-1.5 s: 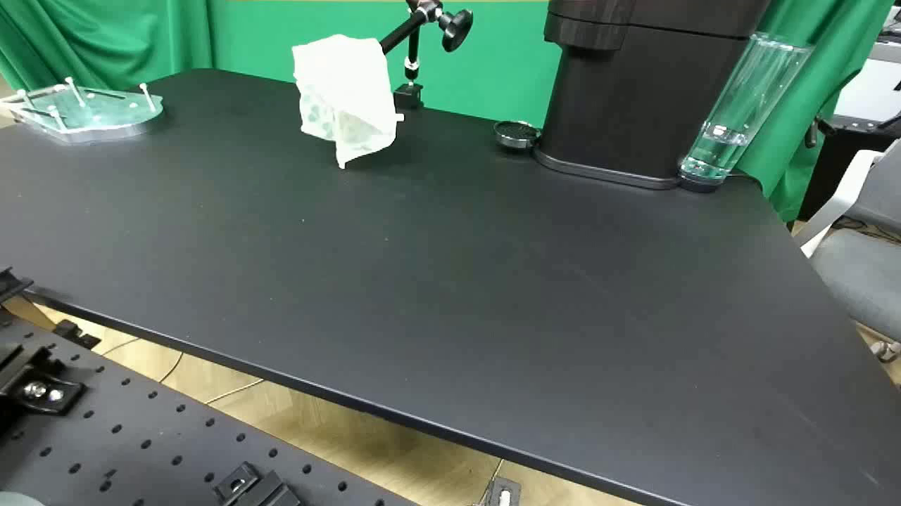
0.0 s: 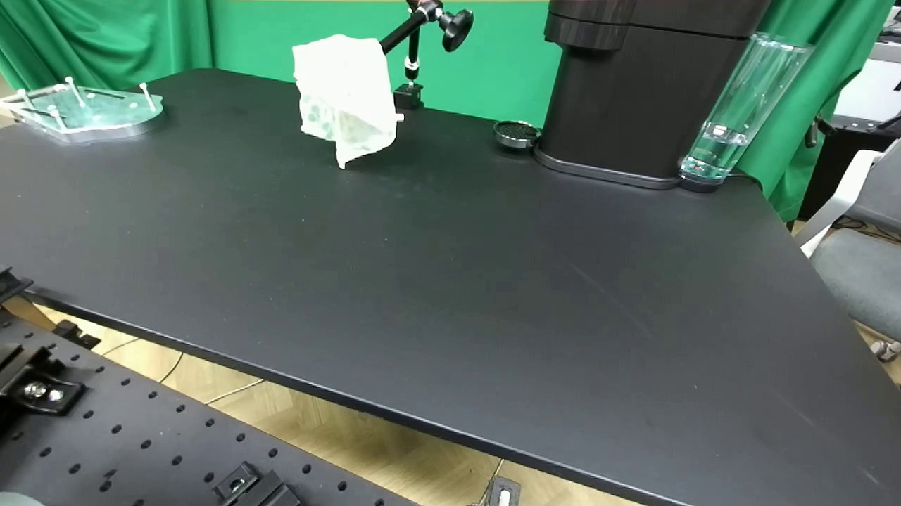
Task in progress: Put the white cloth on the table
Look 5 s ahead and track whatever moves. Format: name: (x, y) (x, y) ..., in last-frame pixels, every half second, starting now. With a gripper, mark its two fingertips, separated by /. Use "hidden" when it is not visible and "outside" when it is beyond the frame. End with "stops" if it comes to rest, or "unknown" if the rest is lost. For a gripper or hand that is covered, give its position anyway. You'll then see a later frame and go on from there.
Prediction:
white cloth: (346, 96) (346, 96) (346, 96) (347, 96) (347, 96) (352, 98) (353, 98) (366, 118) (387, 158) (405, 197) (410, 209)
black robot gripper: outside outside outside (268, 44)/(330, 52) (289, 57)/(320, 63) (316, 64)/(324, 67) (370, 67)/(375, 70) (421, 95)/(426, 98) (435, 119)/(440, 121) (423, 126)/(446, 131) (397, 106)/(452, 115)

